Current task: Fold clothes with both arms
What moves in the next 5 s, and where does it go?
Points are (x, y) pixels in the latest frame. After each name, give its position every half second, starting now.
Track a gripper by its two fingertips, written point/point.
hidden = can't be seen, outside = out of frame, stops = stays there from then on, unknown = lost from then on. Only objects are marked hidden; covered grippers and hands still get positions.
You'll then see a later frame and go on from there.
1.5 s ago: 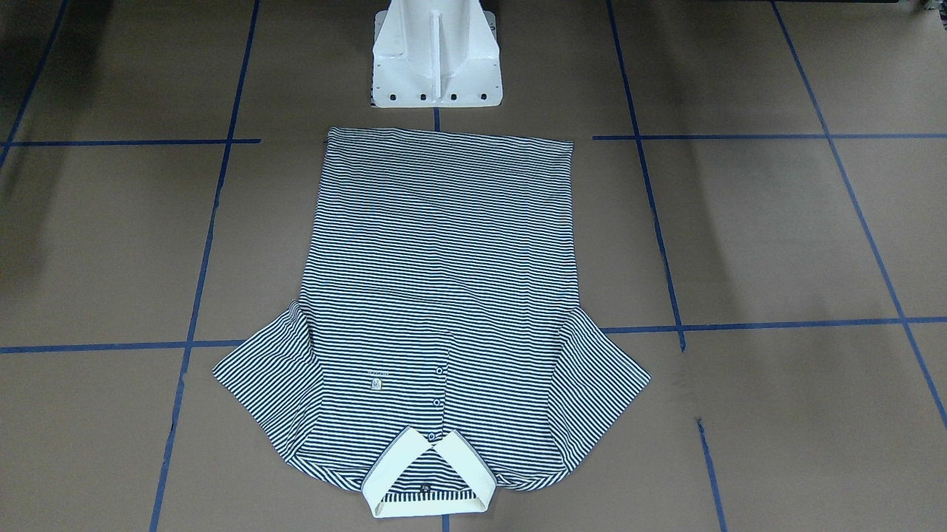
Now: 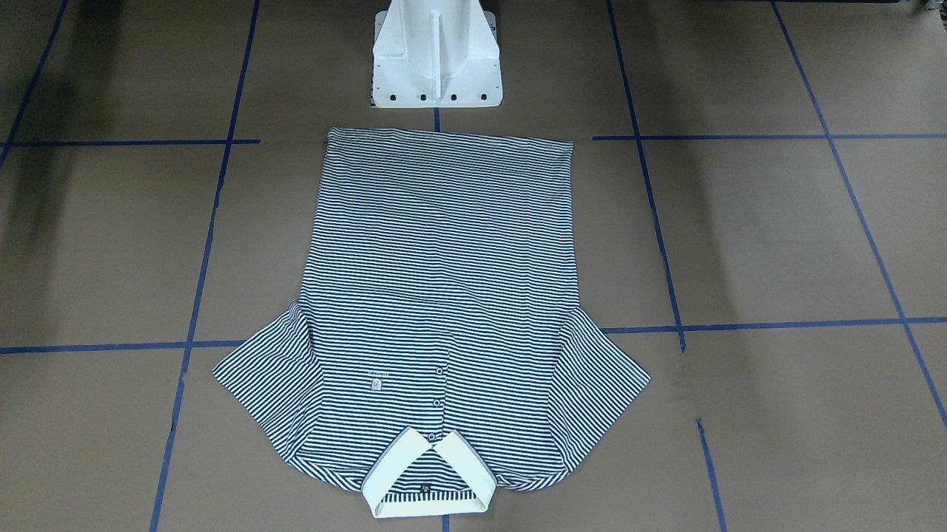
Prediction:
robot's right gripper: outside outside (162, 388)/(118, 391) (226, 392)/(193, 394) (237, 387)/(213, 388) (234, 385)/(212, 387) (229, 387)/(207, 389) stops

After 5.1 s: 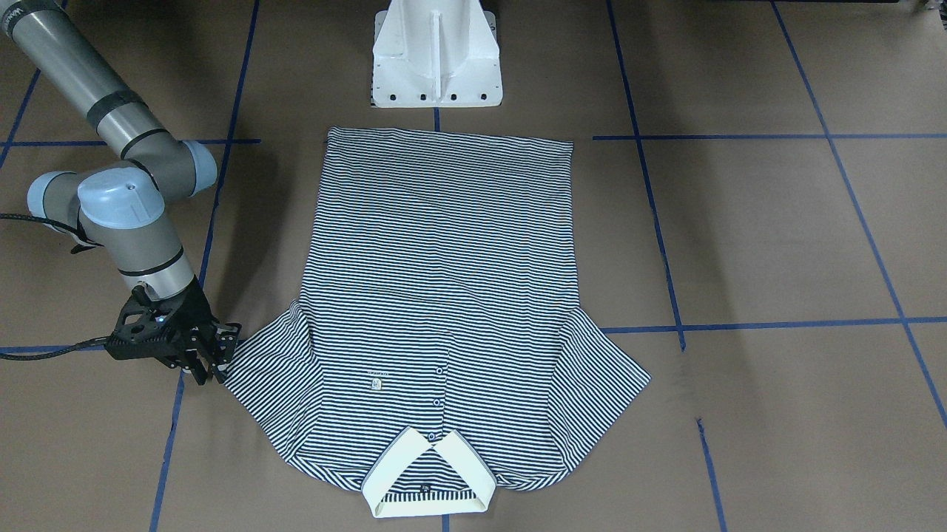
robot's left gripper: outside outside outside outside outside outside outside (941, 336)/(876, 306) (771, 361)/(725, 349) (661, 368)/(628, 365) (653, 375)/(625, 373)
robot's right gripper: (223, 384)/(204, 385) (223, 382)/(206, 384) (222, 380)/(208, 381) (223, 375)/(223, 375) (277, 344)/(277, 344) (371, 373)/(371, 373) (404, 372)/(394, 371) (390, 363)/(331, 365) (223, 319)/(153, 338) (191, 305)/(120, 326) (190, 306)/(119, 327)

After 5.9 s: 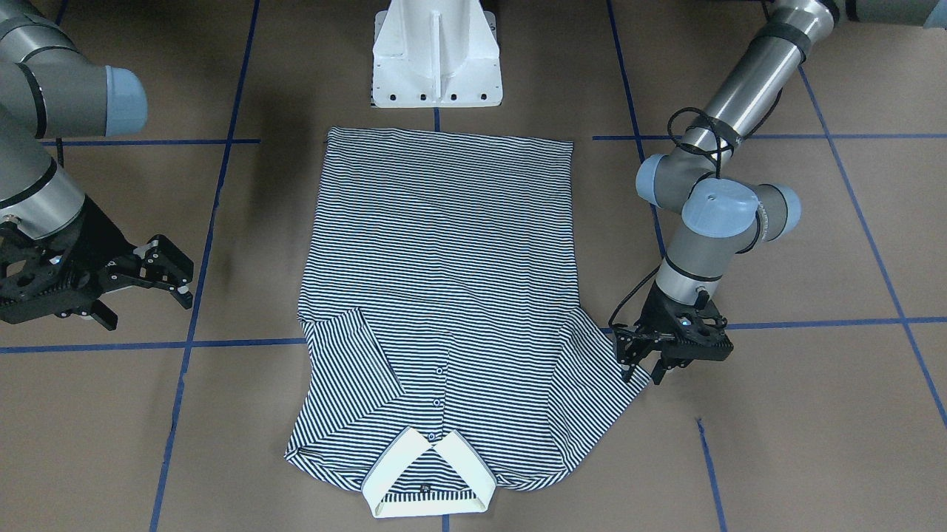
robot's left gripper: (654, 381)/(625, 379) (654, 380)/(626, 377) (653, 380)/(629, 378) (632, 378)/(631, 378) (575, 366)/(574, 366) (518, 360)/(504, 361) (531, 331)/(477, 329) (557, 234)/(504, 222) (560, 168)/(514, 160) (570, 152)/(539, 150) (571, 148)/(542, 146)
robot's right gripper: (188, 306)/(117, 327) (188, 306)/(117, 326) (188, 306)/(117, 326) (188, 306)/(118, 326) (188, 306)/(118, 327) (189, 307)/(118, 327) (229, 292)/(163, 309) (328, 207)/(275, 211) (367, 139)/(329, 138) (372, 128)/(334, 127) (372, 128)/(334, 127)

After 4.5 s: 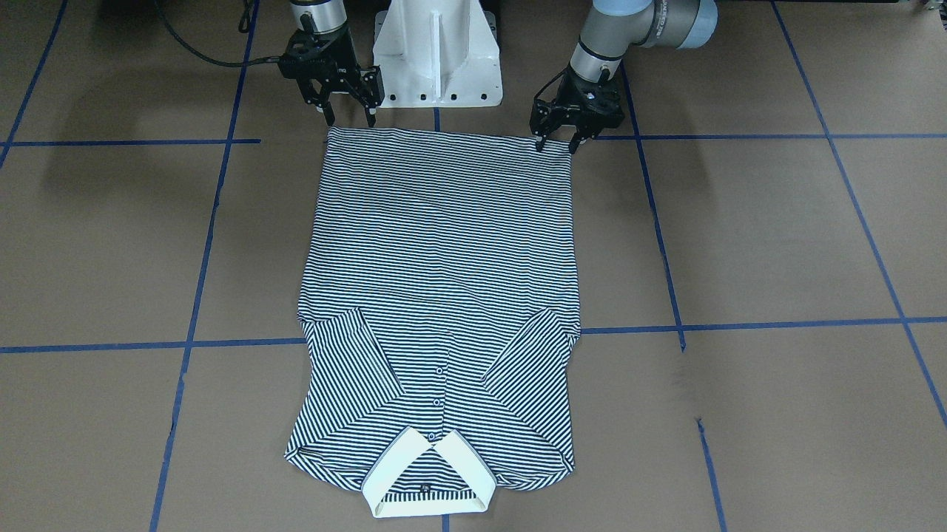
striped polo shirt with white collar: (438, 315) (438, 315) (438, 315) (438, 315) (438, 315) (438, 315) (438, 311) (438, 300) (438, 290) (441, 289) (446, 295)
robot's left gripper: (570, 152)/(539, 150) (571, 148)/(542, 146) (573, 147)/(545, 146) (563, 148)/(552, 148) (553, 147)/(553, 147) (552, 146)/(551, 146) (552, 146)/(552, 146) (552, 145)/(551, 145) (550, 125)/(549, 125) (561, 28)/(560, 27) (561, 50)/(561, 50)
robot's right gripper: (372, 128)/(334, 127) (372, 128)/(334, 127) (371, 129)/(333, 128) (371, 130)/(333, 128) (365, 137)/(334, 134) (349, 145)/(330, 143) (344, 144)/(323, 141) (335, 142)/(335, 142) (326, 129)/(326, 129) (299, 73)/(298, 73) (302, 69)/(301, 69)

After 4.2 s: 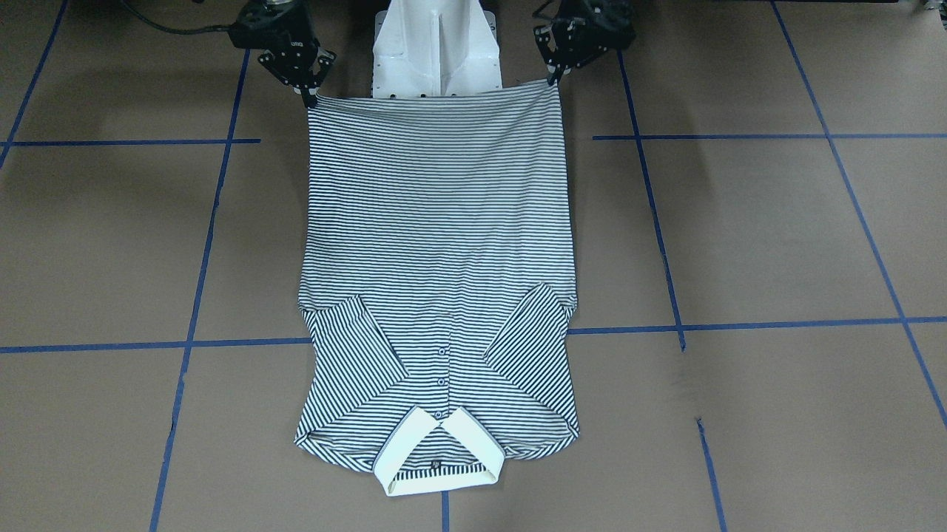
striped polo shirt with white collar: (438, 285) (443, 291) (448, 298) (454, 304) stops
robot's left gripper: (552, 83)/(551, 83) (560, 19)/(560, 19) (571, 92)/(570, 92) (604, 194)/(604, 194) (607, 302)/(606, 302) (610, 348)/(609, 348) (616, 345)/(592, 345) (632, 288)/(577, 280) (598, 243)/(561, 238) (585, 236)/(558, 232) (587, 231)/(564, 228)
robot's right gripper: (313, 110)/(313, 110) (291, 50)/(291, 50) (302, 109)/(302, 109) (287, 231)/(287, 231) (299, 323)/(299, 323) (315, 365)/(315, 365) (323, 373)/(301, 369) (300, 362)/(235, 366) (288, 353)/(222, 360) stops

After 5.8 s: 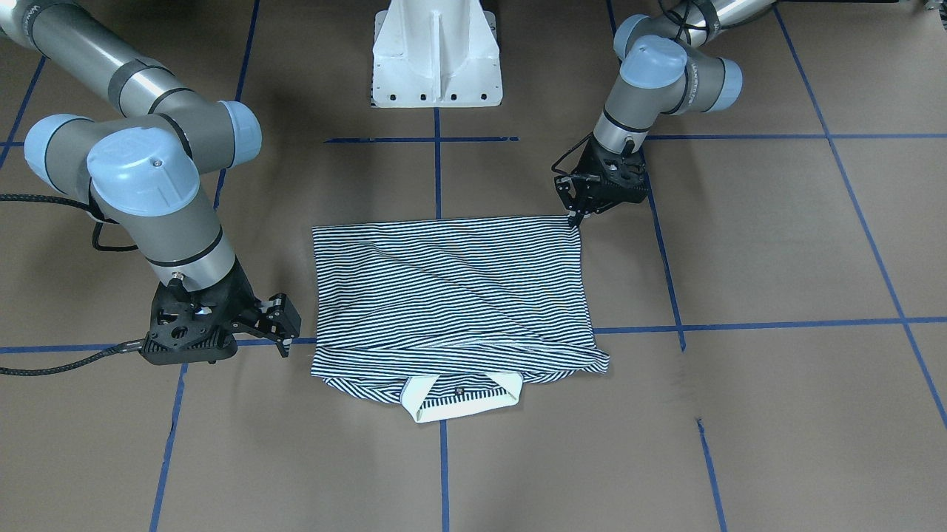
striped polo shirt with white collar: (456, 307) (498, 338) (541, 369) (564, 386) (564, 386) (564, 386) (562, 385) (537, 375) (511, 365) (491, 355) (473, 346)
robot's left gripper: (574, 227)/(573, 227) (646, 300)/(646, 300) (696, 427)/(696, 427) (750, 461)/(726, 459) (771, 450)/(704, 438) (772, 443)/(705, 432) (771, 443)/(704, 431) (769, 442)/(702, 431) (765, 439)/(698, 426) (757, 434)/(691, 422) (750, 432)/(685, 419)
robot's right gripper: (285, 355)/(218, 361) (284, 355)/(218, 361) (285, 356)/(218, 362) (303, 356)/(238, 358) (409, 385)/(363, 375) (461, 393)/(425, 380) (458, 396)/(427, 385) (446, 393)/(443, 392) (407, 355)/(405, 355) (363, 297)/(361, 296) (341, 289)/(335, 288)

